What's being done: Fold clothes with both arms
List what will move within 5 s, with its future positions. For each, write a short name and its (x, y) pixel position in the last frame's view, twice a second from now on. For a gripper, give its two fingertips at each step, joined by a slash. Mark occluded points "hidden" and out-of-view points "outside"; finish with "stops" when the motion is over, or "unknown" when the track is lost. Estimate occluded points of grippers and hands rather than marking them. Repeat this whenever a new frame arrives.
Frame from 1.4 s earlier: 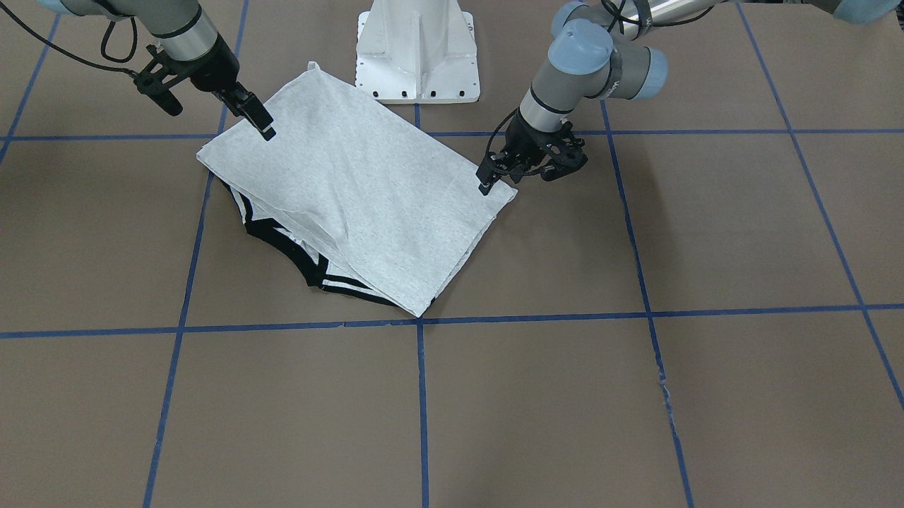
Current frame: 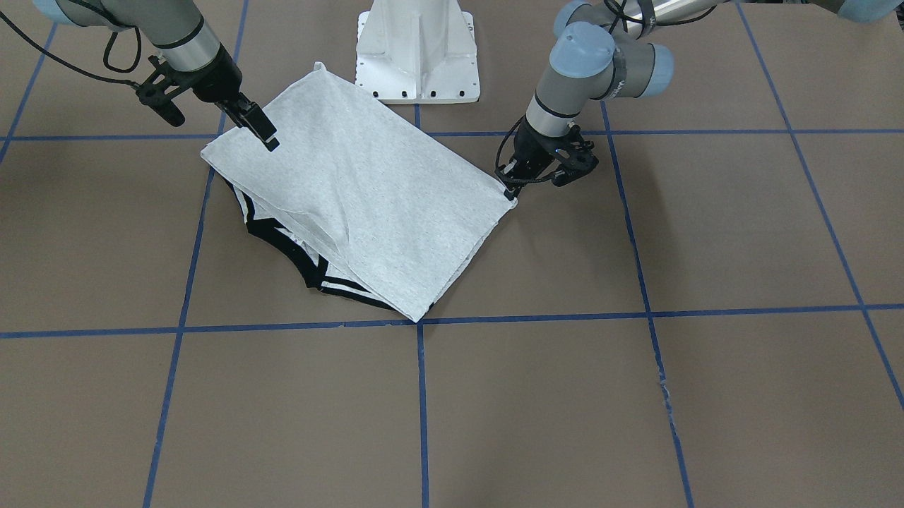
grey garment with black trim: (359, 193) (381, 231) (404, 268) (421, 296) stops
robot's left gripper: (508, 200)/(508, 200) (526, 265)/(526, 265) (526, 374)/(526, 374) (519, 421)/(517, 423) (549, 391)/(532, 400) (556, 357)/(539, 363) (564, 346)/(547, 353) (570, 343)/(553, 349) (580, 336)/(563, 342) (581, 335)/(564, 340) (578, 284)/(561, 288)
robot's right gripper: (274, 148)/(245, 126) (277, 149)/(249, 128) (272, 156)/(244, 135) (278, 168)/(251, 147) (330, 179)/(301, 159) (382, 170)/(353, 149) (385, 170)/(359, 148) (384, 174)/(358, 153) (383, 177)/(362, 158) (374, 171)/(371, 169) (366, 160)/(364, 159)

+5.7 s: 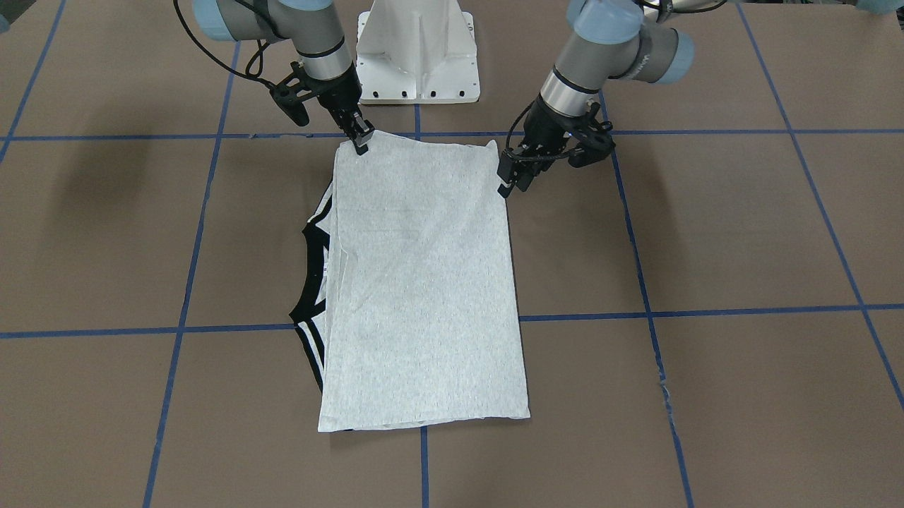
grey garment with black trim: (420, 285) (420, 284) (420, 283) (417, 266) (411, 233) (409, 230) (409, 249) (410, 269) (414, 276) (419, 280) (421, 282)
robot's left gripper: (509, 178)/(493, 184) (501, 158)/(483, 165) (495, 158)/(488, 161) (484, 141)/(483, 141) (468, 94)/(468, 94) (470, 85)/(470, 85) (484, 150)/(484, 150) (493, 208)/(492, 208) (501, 267)/(500, 267) (542, 326)/(533, 328) (597, 353)/(568, 359)
robot's right gripper: (363, 153)/(360, 151) (363, 152)/(361, 150) (363, 150)/(361, 149) (357, 146)/(355, 144) (354, 106)/(352, 104) (344, 103)/(343, 101) (346, 160)/(345, 158) (348, 214)/(346, 212) (352, 254)/(350, 252) (336, 309)/(327, 300) (270, 371)/(232, 340)

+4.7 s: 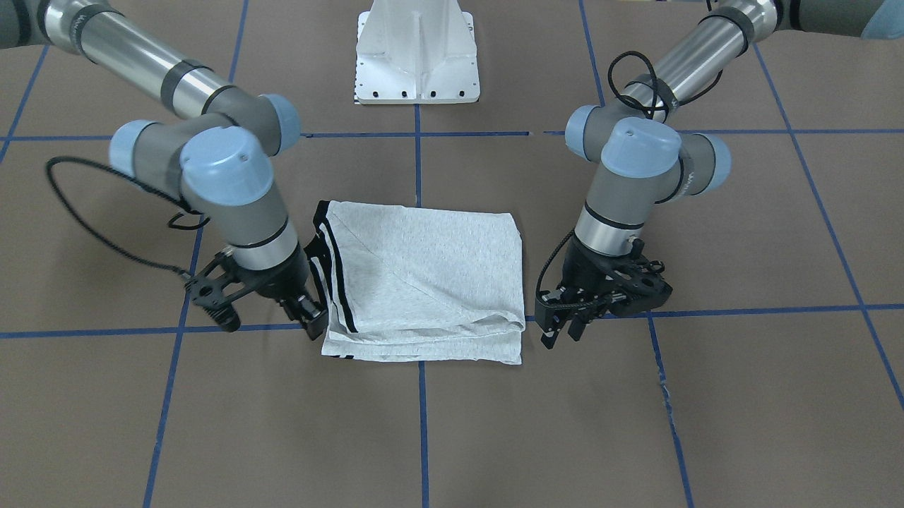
robot's left gripper: (577, 345)/(553, 352) (615, 353)/(584, 357) (752, 353)/(715, 346) outside/(862, 318) outside outside outside outside outside outside outside
robot's right gripper: (304, 344)/(283, 325) (244, 379)/(202, 349) (106, 384)/(52, 363) outside outside outside outside outside outside stops

